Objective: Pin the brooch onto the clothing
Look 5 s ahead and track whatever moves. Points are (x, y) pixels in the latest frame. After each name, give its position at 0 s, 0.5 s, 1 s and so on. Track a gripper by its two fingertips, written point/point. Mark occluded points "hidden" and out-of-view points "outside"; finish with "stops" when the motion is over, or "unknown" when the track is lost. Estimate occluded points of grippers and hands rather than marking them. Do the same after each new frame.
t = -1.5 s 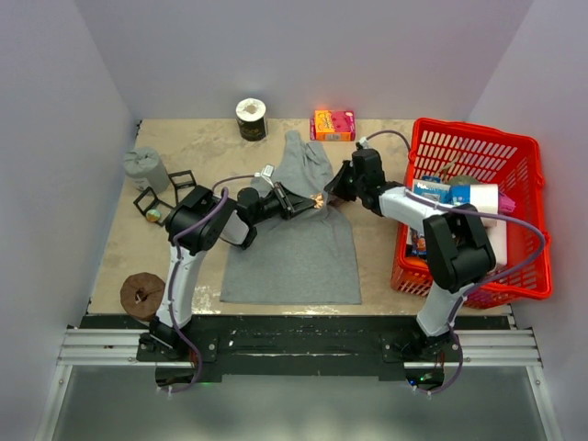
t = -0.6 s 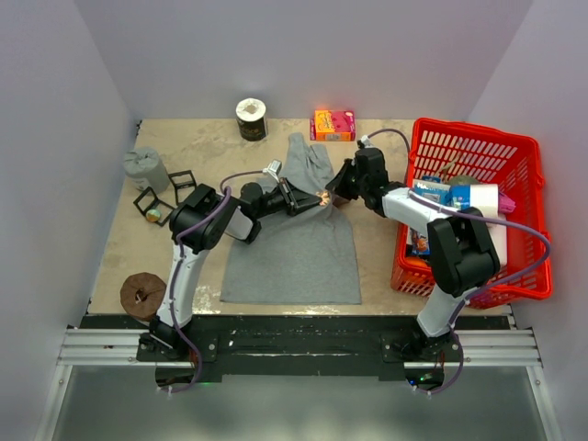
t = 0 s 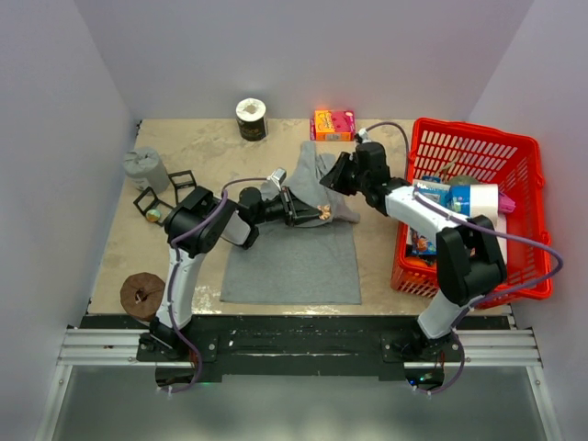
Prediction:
robot's left gripper: (321, 212)/(321, 212) (317, 212)/(317, 212) (311, 211)/(311, 211) (311, 211)/(311, 210) (311, 211)/(311, 210) (311, 211)/(311, 210) (311, 211)/(311, 210) (316, 215)/(316, 215) (319, 218)/(320, 218) (322, 220)/(322, 220) (325, 225)/(325, 224)
robot's right gripper: (322, 181)/(327, 182) (328, 177)/(342, 182) (337, 199)/(354, 204) (344, 213)/(356, 214) (328, 222)/(342, 220) (330, 221)/(342, 218) (333, 218)/(338, 217) stops

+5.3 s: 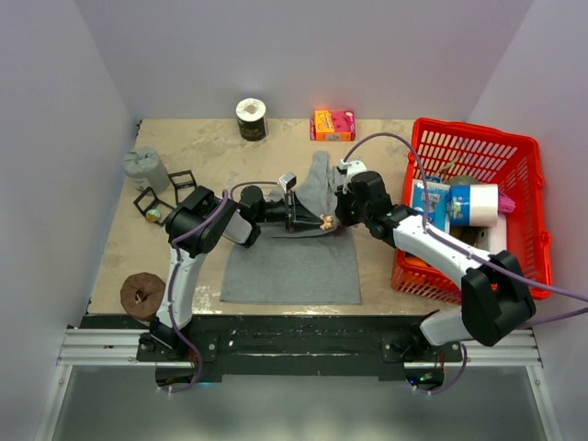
gold brooch: (326, 221) (315, 207) (306, 195) (307, 198) (306, 187) (303, 188) (299, 187) (297, 184) (298, 183) (299, 187) (300, 188)
robot's left gripper: (323, 223)/(323, 223) (313, 214)/(313, 214) (304, 196)/(304, 196) (304, 198)/(304, 198) (302, 187)/(302, 187) (299, 187)/(300, 187) (297, 189)/(297, 189) (290, 181)/(290, 181) (293, 181)/(293, 181) (299, 189)/(299, 189) (299, 189)/(299, 189)
robot's right gripper: (336, 212)/(336, 212) (337, 210)/(337, 210) (339, 210)/(339, 210) (337, 208)/(337, 208) (340, 206)/(340, 206) (340, 208)/(340, 208) (340, 209)/(340, 209) (341, 212)/(341, 212) (326, 207)/(345, 199) (302, 199)/(320, 182) (299, 199)/(314, 184)

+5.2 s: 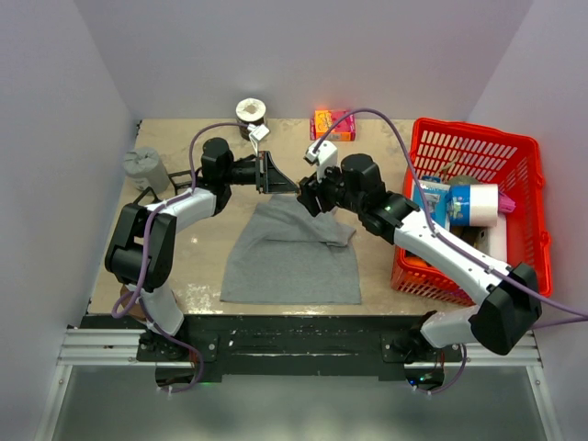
gold brooch: (300, 188) hidden (300, 188) (302, 190) (306, 192) (306, 195) (301, 199) (300, 204) (302, 206) (305, 209) (307, 214)
robot's left gripper: (299, 189)/(299, 189) (299, 189)/(299, 189) (298, 188)/(298, 188) (302, 192)/(303, 192) (305, 189)/(306, 189) (307, 193)/(307, 193) (303, 191)/(303, 191) (296, 202)/(296, 202) (299, 206)/(299, 206) (301, 205)/(301, 205) (306, 210)/(306, 210)
robot's right gripper: (298, 197)/(312, 184) (298, 199)/(308, 190) (299, 197)/(306, 193) (302, 200)/(308, 199) (305, 199)/(311, 199) (334, 180)/(352, 183) (334, 201)/(352, 201) (325, 226)/(340, 226) (332, 232)/(336, 232) (328, 223)/(328, 223) (327, 218)/(327, 218)

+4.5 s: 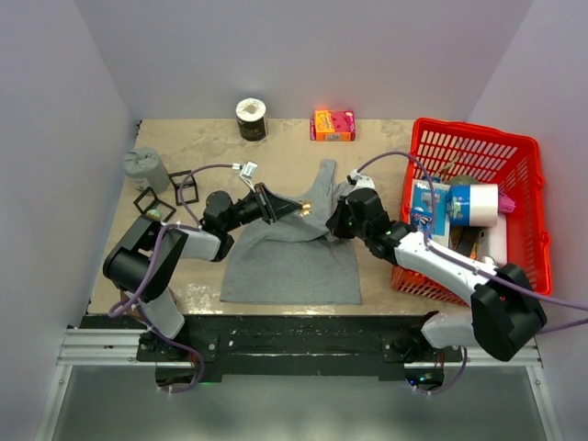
gold brooch: (305, 209) (307, 214) (310, 219) (313, 222) (316, 223) (319, 222) (320, 223) (317, 226) (314, 229) (313, 226) (312, 224)
robot's left gripper: (301, 205)/(301, 205) (306, 210)/(306, 210) (307, 217)/(307, 217) (309, 221)/(309, 221) (312, 221)/(312, 221) (317, 219)/(317, 219) (319, 220)/(319, 220) (314, 224)/(314, 224) (311, 226)/(311, 226) stops
robot's right gripper: (328, 223)/(328, 223) (327, 218)/(327, 218) (327, 217)/(327, 217) (327, 218)/(327, 218) (327, 218)/(327, 218) (327, 219)/(327, 219) (325, 218)/(330, 219) (332, 213)/(353, 217) (330, 227)/(343, 229) (328, 225)/(329, 226) (327, 229)/(328, 229)

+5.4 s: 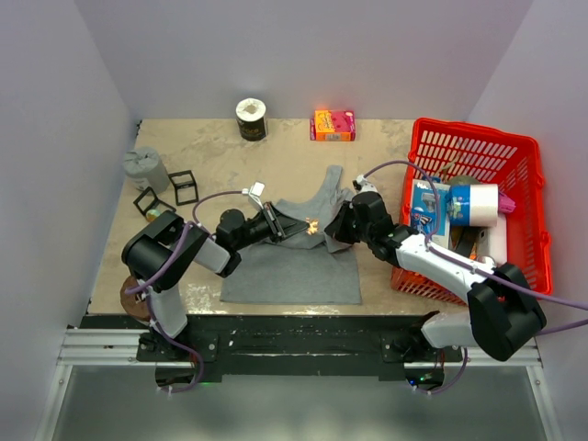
gold brooch: (311, 226) (311, 233) (314, 236) (317, 239) (319, 241) (321, 242) (325, 243) (330, 244) (329, 245) (326, 244) (322, 240)
robot's left gripper: (308, 224)/(308, 224) (308, 231)/(308, 231) (312, 239)/(312, 239) (314, 239)/(314, 239) (315, 239)/(315, 239) (318, 242)/(318, 242) (322, 242)/(323, 241) (327, 243)/(327, 242) (330, 241)/(330, 241) (318, 239)/(318, 239) (316, 236)/(316, 236)
robot's right gripper: (326, 229)/(327, 229) (326, 230)/(326, 230) (334, 231)/(335, 231) (332, 235)/(343, 237) (338, 239)/(340, 240) (336, 239)/(336, 239) (335, 239)/(335, 239) (335, 238)/(335, 238) (334, 238)/(334, 238) (318, 240)/(320, 240) (317, 223)/(338, 226)

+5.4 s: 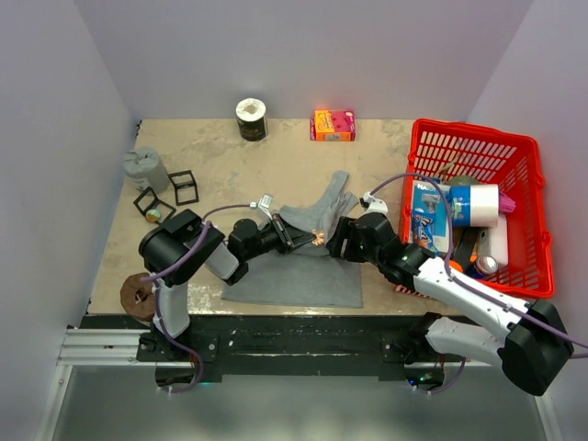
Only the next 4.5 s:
gold brooch: (318, 237) (317, 236) (314, 232) (310, 234) (304, 223) (299, 219) (295, 216) (294, 215) (295, 217) (295, 223)
robot's left gripper: (315, 235)/(315, 235) (313, 233)/(313, 233) (311, 230)/(311, 230) (311, 229)/(311, 229) (301, 221)/(301, 221) (291, 218)/(291, 218) (289, 214)/(289, 214) (288, 213)/(288, 213) (289, 216)/(290, 216) (292, 225)/(292, 225)
robot's right gripper: (327, 244)/(348, 247) (327, 237)/(334, 238) (322, 236)/(337, 237) (320, 236)/(336, 237) (308, 240)/(327, 239) (302, 236)/(319, 233) (300, 225)/(314, 223) (294, 217)/(304, 218) (300, 218)/(314, 220) (298, 218)/(309, 214)

